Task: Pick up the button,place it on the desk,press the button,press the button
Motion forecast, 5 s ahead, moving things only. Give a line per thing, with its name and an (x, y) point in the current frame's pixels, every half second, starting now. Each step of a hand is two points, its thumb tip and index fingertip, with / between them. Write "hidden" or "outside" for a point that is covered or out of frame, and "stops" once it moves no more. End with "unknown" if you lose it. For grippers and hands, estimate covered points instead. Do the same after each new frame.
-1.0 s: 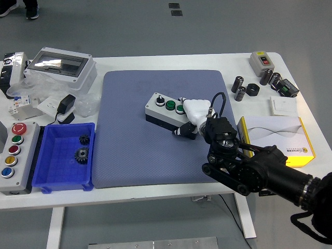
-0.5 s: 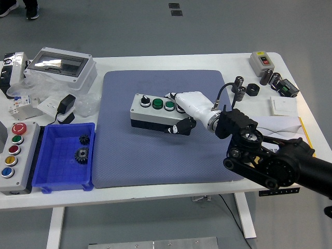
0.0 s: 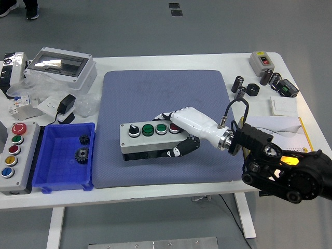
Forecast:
grey push-button control box: (155, 140) (167, 141) (171, 142) (172, 141) (174, 139) (180, 135) (182, 136) stops
white and black robot hand: (168, 154)/(154, 120) (177, 155)/(169, 122) (181, 154)/(172, 121) (183, 152)/(171, 119) (183, 150)/(174, 120) (190, 147)/(179, 118) (192, 149)/(180, 119) (193, 148)/(180, 119) (194, 149)/(180, 120) (194, 147)/(180, 117) (203, 129)/(188, 98)

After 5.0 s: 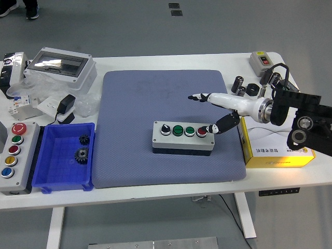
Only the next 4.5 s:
white and black robot hand: (203, 129)/(188, 98) (226, 162)/(209, 137) (227, 149)/(212, 135) (219, 143)/(205, 131) (212, 143)/(200, 131) (226, 128)/(212, 117) (211, 100)/(195, 73) (257, 81)/(257, 51) (264, 79)/(265, 53) (259, 76)/(257, 54)

